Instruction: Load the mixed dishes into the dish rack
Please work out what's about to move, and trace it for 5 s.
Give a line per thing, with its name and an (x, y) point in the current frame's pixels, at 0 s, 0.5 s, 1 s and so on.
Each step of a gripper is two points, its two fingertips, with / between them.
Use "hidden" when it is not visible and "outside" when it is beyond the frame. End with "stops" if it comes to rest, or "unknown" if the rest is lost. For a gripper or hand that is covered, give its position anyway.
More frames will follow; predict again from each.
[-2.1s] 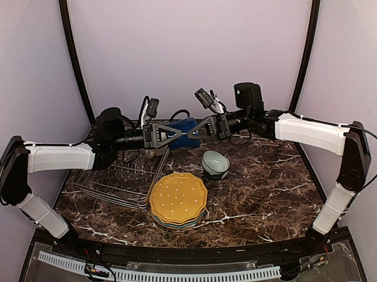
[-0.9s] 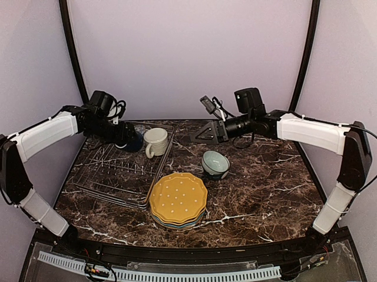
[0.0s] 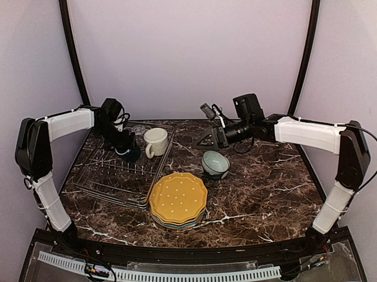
yellow polka-dot plate: (178, 197) (178, 197) (178, 197) (178, 197) (178, 197) (178, 197) (178, 197) (178, 197) (179, 197) (182, 195) (186, 184)
robot's left gripper: (118, 150)/(136, 148) (120, 148)/(137, 145) (120, 148)/(138, 145) (120, 145)/(139, 141) (114, 141)/(133, 137) (107, 138)/(127, 135) (107, 132)/(126, 129) (109, 134)/(127, 131) (110, 134)/(127, 131) (110, 133)/(128, 130) (122, 135)/(135, 133)
robot's right gripper: (193, 146)/(197, 145) (195, 152)/(199, 150) (195, 153)/(199, 152) (195, 153)/(199, 152) (198, 151)/(206, 150) (207, 163)/(217, 157) (202, 189)/(210, 184) (199, 189)/(204, 187) (201, 189)/(204, 188) (202, 184)/(204, 184) (217, 169)/(218, 169)

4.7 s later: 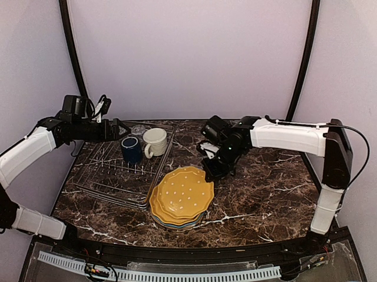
yellow polka-dot plate: (186, 192) (187, 176) (187, 162) (183, 159) (183, 160) (151, 136) (103, 132) (86, 139) (87, 143) (89, 147) (92, 155)
robot's left gripper: (114, 134)/(130, 131) (134, 138)/(147, 137) (151, 147)/(162, 144) (161, 159)/(168, 156) (164, 159)/(167, 158) (136, 138)/(140, 137) (80, 123)/(85, 125) (73, 131)/(78, 133) (74, 134)/(79, 137) (76, 139)/(81, 141) (80, 146)/(84, 148)
robot's right gripper: (207, 179)/(209, 179) (218, 163)/(219, 163) (210, 151)/(211, 151) (207, 148)/(208, 148) (206, 151)/(207, 151) (200, 139)/(212, 136) (200, 141)/(211, 138) (199, 143)/(210, 140) (198, 146)/(209, 142) (198, 146)/(209, 143) (199, 150)/(210, 147)

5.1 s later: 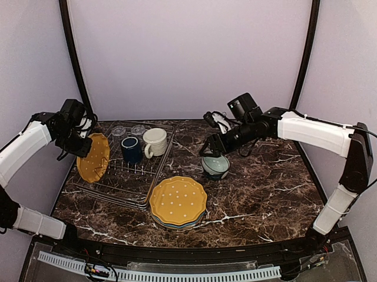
yellow polka-dot plate: (178, 200) (178, 200) (178, 200) (178, 201) (185, 195) (194, 175) (186, 163) (181, 159) (179, 159) (168, 152) (113, 135)
robot's left gripper: (81, 150)/(86, 152) (83, 153)/(89, 156) (75, 149)/(89, 154) (74, 146)/(89, 150) (82, 141)/(99, 145) (104, 131)/(118, 129) (142, 156)/(155, 150) (158, 160)/(165, 153) (162, 157)/(164, 154) (155, 153)/(158, 151) (97, 123)/(102, 124)
robot's right gripper: (201, 154)/(211, 150) (199, 176)/(209, 171) (201, 194)/(207, 191) (201, 193)/(203, 192) (202, 186)/(203, 186) (218, 164)/(219, 164) (209, 151)/(210, 151) (204, 150)/(205, 150) (203, 150)/(204, 150) (193, 145)/(206, 145) (193, 141)/(206, 141)

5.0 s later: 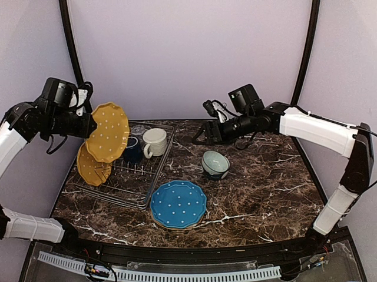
yellow polka-dot plate: (107, 133) (92, 147) (94, 157) (99, 162) stops
blue polka-dot plate: (178, 204) (178, 204) (178, 204) (178, 204) (178, 204) (178, 204) (182, 204) (188, 190) (188, 181) (185, 176) (183, 172)
robot's left gripper: (91, 125)/(96, 125) (77, 137)/(82, 139) (83, 145)/(88, 146) (90, 152)/(95, 154) (86, 150)/(97, 154) (82, 141)/(97, 146) (84, 140)/(99, 144) (104, 140)/(119, 140) (137, 154)/(149, 151) (153, 166)/(164, 160) (163, 170)/(169, 164)
robot's right gripper: (193, 142)/(206, 142) (192, 146)/(206, 146) (193, 149)/(207, 149) (194, 166)/(208, 162) (197, 193)/(207, 187) (199, 196)/(203, 194) (199, 191)/(200, 191) (213, 175)/(214, 175) (210, 168)/(211, 168) (207, 164)/(208, 164) (207, 162)/(207, 162)

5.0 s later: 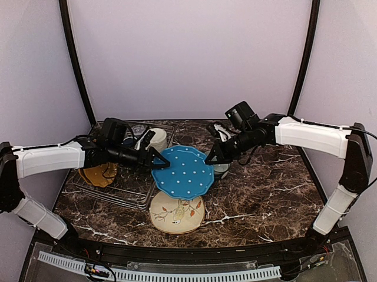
blue polka-dot plate: (183, 172) (183, 170) (183, 171) (145, 138) (104, 145) (98, 149) (101, 151) (104, 158) (107, 163) stops
robot's left gripper: (162, 170)/(169, 165) (166, 167)/(168, 165) (164, 166)/(167, 164) (125, 131)/(129, 130) (89, 135)/(94, 137) (85, 138)/(91, 140) (88, 141)/(94, 142) (92, 150)/(97, 152) (94, 153)/(101, 155) (90, 149)/(102, 153) (87, 143)/(102, 147)
robot's right gripper: (207, 162)/(207, 162) (207, 159)/(208, 159) (199, 152)/(211, 152) (200, 148)/(213, 147) (200, 150)/(213, 149) (200, 150)/(212, 150) (199, 152)/(212, 152) (191, 168)/(205, 165) (191, 194)/(204, 188) (199, 209)/(210, 205) (195, 208)/(200, 207)

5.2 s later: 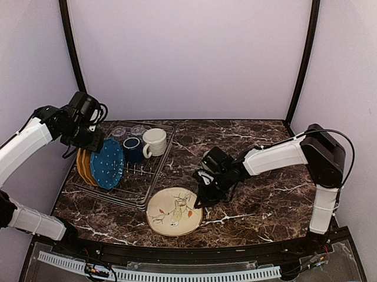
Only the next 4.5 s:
cream plate with bird design: (174, 211) (179, 209) (192, 187) (185, 176) (176, 165) (176, 164) (170, 161) (143, 149) (110, 139) (103, 147)
robot's left gripper: (87, 141)/(102, 145) (87, 137)/(106, 142) (113, 138)/(129, 138) (144, 152)/(156, 151) (158, 161)/(164, 158) (161, 161)/(163, 160) (158, 161)/(161, 160) (127, 137)/(130, 137) (91, 132)/(96, 132) (90, 138)/(94, 139)
robot's right gripper: (196, 207)/(198, 207) (199, 198)/(200, 198) (214, 176)/(215, 176) (203, 158)/(204, 159) (200, 156)/(201, 156) (200, 156)/(201, 156) (194, 154)/(202, 155) stops

